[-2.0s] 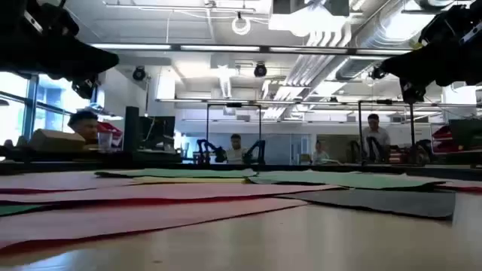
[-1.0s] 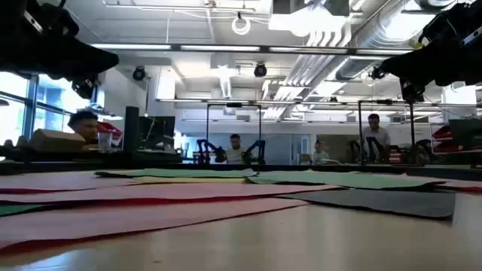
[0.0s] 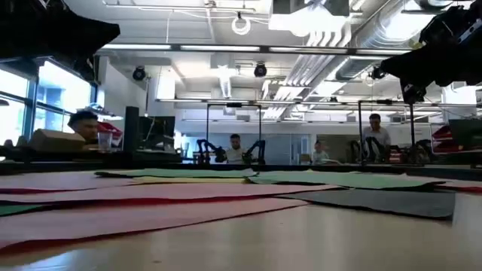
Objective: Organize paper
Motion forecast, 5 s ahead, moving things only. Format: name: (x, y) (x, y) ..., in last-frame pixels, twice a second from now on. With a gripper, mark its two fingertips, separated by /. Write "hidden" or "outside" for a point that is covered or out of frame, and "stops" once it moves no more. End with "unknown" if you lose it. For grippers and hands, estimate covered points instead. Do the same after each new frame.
green paper sheet: (178, 173) (178, 173) (178, 173) (178, 173) (179, 173) (180, 172) (182, 172) (184, 171) (186, 170) (188, 167) (183, 161)
yellow paper sheet: (230, 179) (230, 179) (230, 179) (230, 179) (230, 179) (230, 179) (230, 178) (234, 178) (239, 177) (246, 176) (249, 176)
left gripper: (119, 29)/(93, 81) (136, 18)/(114, 63) (157, 22)/(144, 80) (124, 71)/(140, 119) (84, 161)/(121, 156) (60, 163)/(125, 161) (36, 166)/(130, 166) (51, 174)/(135, 170) (65, 179)/(140, 173) (78, 178)/(147, 175) (105, 155)/(135, 153)
right gripper: (380, 65)/(409, 103) (376, 46)/(401, 95) (366, 46)/(388, 97) (346, 51)/(357, 86) (321, 46)/(314, 63) (310, 53)/(305, 68) (298, 60)/(295, 73) (297, 62)/(296, 74) (297, 63)/(296, 75) (297, 65)/(297, 77) (298, 68)/(297, 80)

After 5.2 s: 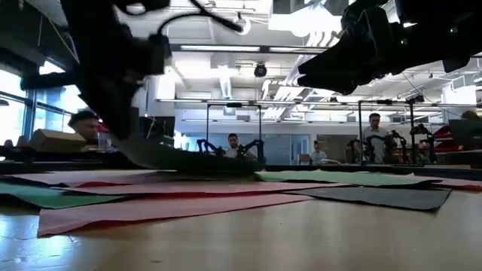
green paper sheet: (179, 158) (98, 178) (41, 188) (26, 184) (29, 184) stops
black paper sheet: (380, 197) (380, 197) (380, 197) (380, 197) (380, 197) (380, 197) (380, 197) (380, 197) (381, 185) (380, 178) (382, 195)
left gripper: (120, 140)/(126, 138) outside outside outside outside outside (122, 71)/(119, 68) (277, 129)/(273, 128) (291, 179)/(284, 177) stops
right gripper: (298, 69)/(297, 81) (297, 70)/(297, 82) (298, 73)/(295, 84) (301, 71)/(296, 84) (317, 102)/(307, 110) (337, 142)/(322, 143) (432, 134)/(402, 128) (480, 166)/(424, 158) (457, 180)/(417, 156) (445, 167)/(409, 149) (452, 176)/(414, 165)

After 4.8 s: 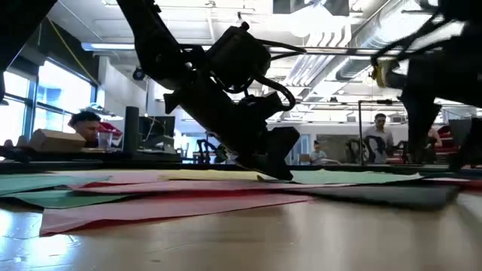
green paper sheet: (339, 177) (338, 177) (336, 176) (336, 176) (335, 177) (332, 169) (332, 140) (308, 130) (249, 120) (104, 102) (33, 146)
left gripper: (291, 179)/(285, 178) (291, 179)/(285, 178) (291, 179)/(285, 178) (292, 179)/(285, 178) (293, 180)/(286, 178) (294, 164)/(288, 164) (322, 111)/(314, 114) (310, 129)/(295, 134) (250, 107)/(244, 106) outside outside
right gripper: (453, 170)/(414, 164) (452, 185)/(414, 167) (446, 174)/(407, 155) (439, 175)/(407, 159) (433, 182)/(409, 167) (402, 161)/(399, 156) (380, 111)/(383, 106) (369, 94)/(371, 88) (377, 77)/(370, 71) (384, 65)/(366, 64) (370, 59)/(353, 61)

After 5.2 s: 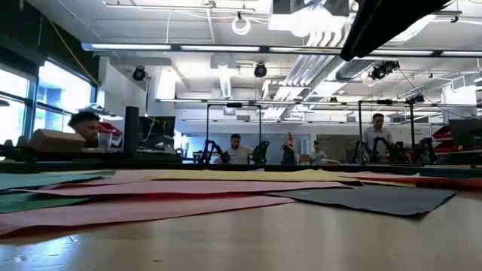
left gripper: outside outside outside outside outside outside outside outside (137, 97)/(151, 96) (223, 99)/(207, 108) (236, 145)/(222, 143)
right gripper: (359, 56)/(345, 59) (356, 56)/(343, 59) (357, 56)/(344, 59) (359, 55)/(346, 59) (360, 54)/(346, 59) (364, 52)/(346, 61) (348, 53)/(339, 55) (357, 45)/(339, 49) (374, 63)/(346, 66) (375, 132)/(359, 115) (344, 159)/(330, 141)

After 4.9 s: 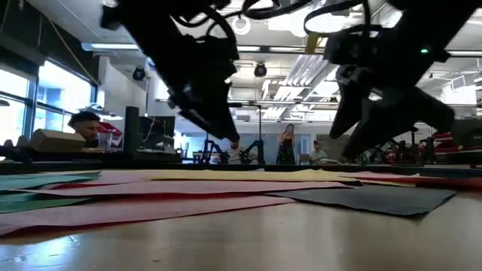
yellow paper sheet: (249, 176) (249, 176) (257, 171) (255, 162) (263, 155) (319, 151) (374, 146) (417, 147) (424, 149) (439, 140) (451, 149)
left gripper: (239, 140)/(224, 138) (224, 163)/(214, 163) (216, 177)/(205, 175) (214, 175)/(203, 174) (215, 167)/(204, 166) (218, 127)/(208, 129) (222, 86)/(212, 91) (222, 55)/(213, 62) (220, 55)/(211, 63) (222, 50)/(213, 58) (224, 49)/(215, 57)
right gripper: (345, 157)/(332, 137) (338, 169)/(322, 157) (325, 177)/(310, 161) (297, 163)/(289, 142) (291, 146)/(289, 131) (347, 141)/(343, 129) (403, 136)/(397, 126) (448, 138)/(441, 130) (456, 143)/(449, 135) (470, 132)/(463, 125) outside

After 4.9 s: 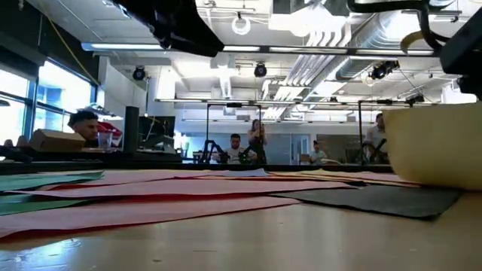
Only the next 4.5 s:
yellow paper sheet: (448, 147) (459, 151) (460, 151) (456, 157) (455, 168) (454, 179) (454, 185) (455, 188) stops
left gripper: (224, 48)/(215, 56) (225, 52)/(216, 61) (226, 52)/(217, 62) (225, 52)/(217, 62) (224, 53)/(216, 62) (224, 53)/(216, 63) (223, 53)/(215, 63) (222, 53)/(214, 64) (216, 70)/(207, 78) (206, 97)/(196, 100)

